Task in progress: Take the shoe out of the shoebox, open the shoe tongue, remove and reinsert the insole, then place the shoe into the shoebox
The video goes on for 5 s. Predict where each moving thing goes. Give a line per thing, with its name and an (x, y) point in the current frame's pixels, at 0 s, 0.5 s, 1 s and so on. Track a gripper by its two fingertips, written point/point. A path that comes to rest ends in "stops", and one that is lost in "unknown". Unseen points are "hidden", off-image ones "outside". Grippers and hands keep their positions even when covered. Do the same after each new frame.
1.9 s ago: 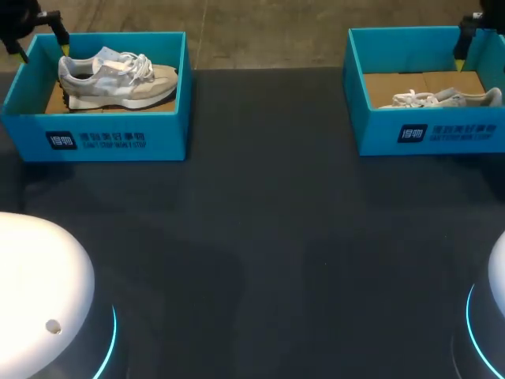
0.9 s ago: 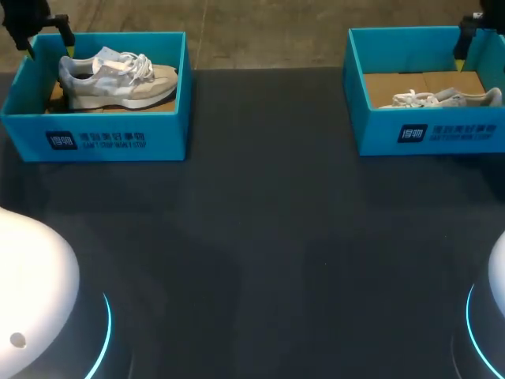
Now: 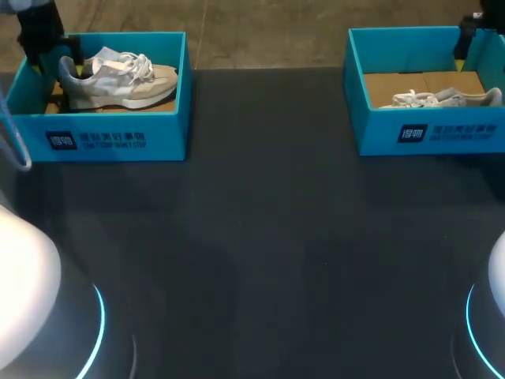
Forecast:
white and beige sneaker: (118, 81) (118, 81) (118, 81) (119, 80) (117, 75) (113, 67) (105, 54) (86, 25) (77, 8) (84, 11) (104, 33)
robot's left gripper: (78, 73)/(44, 73) (82, 79)/(48, 80) (82, 84)/(53, 85) (74, 86)/(62, 86) (69, 84)/(63, 83) (61, 80)/(54, 80) (53, 60)/(46, 60) (28, 32)/(21, 33) (16, 16)/(9, 16) (16, 4)/(8, 4) (32, 33)/(23, 32)

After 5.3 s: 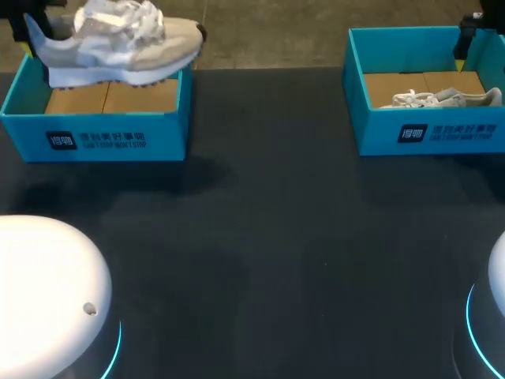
white and beige sneaker: (116, 47) (134, 87) (156, 117) (178, 133) (198, 143) (214, 154) (221, 174) (236, 201) (250, 225) (258, 235) (266, 245)
robot's left gripper: (45, 57)/(36, 57) (53, 93)/(43, 92) (82, 117)/(72, 116) (104, 132)/(94, 131) (133, 151)/(124, 150) (133, 154)/(123, 153) (143, 182)/(134, 181) (159, 205)/(150, 204) (178, 227)/(170, 226) (190, 240)/(181, 239) (195, 242)/(187, 241)

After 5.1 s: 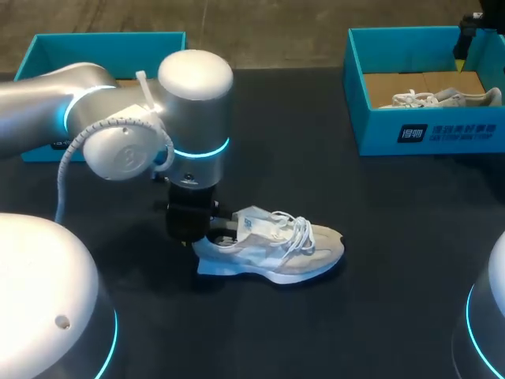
robot's left gripper: (196, 243)/(188, 242) (202, 245)/(193, 244) (222, 242)/(182, 239) (208, 221)/(162, 231) (178, 203)/(137, 230) (175, 198)/(141, 228) (155, 205)/(132, 239) (153, 214)/(140, 249) (150, 231)/(141, 263) (157, 229)/(144, 261) (169, 226)/(161, 259)

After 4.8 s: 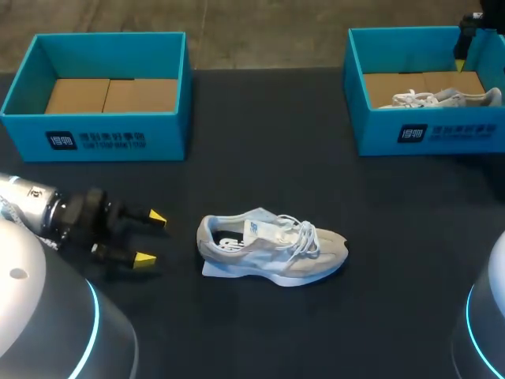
robot's left gripper: (164, 226)/(155, 258) (171, 226)/(164, 259) (180, 232)/(174, 266) (188, 231)/(186, 265) (200, 227)/(198, 261) (206, 230)/(203, 264) (213, 229)/(211, 264) (219, 228)/(217, 262) (228, 230)/(224, 263) (237, 231)/(232, 265) (239, 234)/(235, 264)

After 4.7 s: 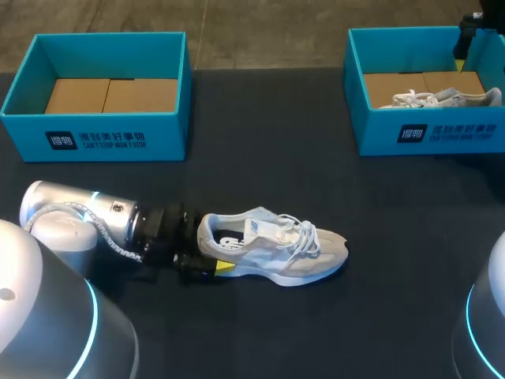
robot's right gripper: (460, 72)/(503, 74) (460, 72)/(503, 74) (455, 70)/(498, 72) (405, 77)/(449, 84) (400, 89)/(443, 99) (357, 108)/(401, 118) (314, 135)/(358, 144) (307, 141)/(351, 148) (268, 166)/(313, 170) (241, 176)/(287, 180) (227, 196)/(273, 199)

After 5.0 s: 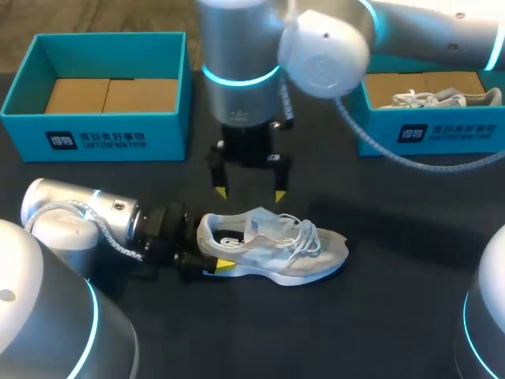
robot's right gripper: (227, 196)/(273, 199) (219, 212)/(264, 210) (230, 225)/(273, 221) (238, 232)/(280, 228) (244, 234)/(286, 229) (252, 231)/(294, 228) (265, 219)/(308, 220) (260, 223)/(304, 225) (253, 231)/(295, 234) (263, 225)/(306, 228) (278, 221)/(310, 228)

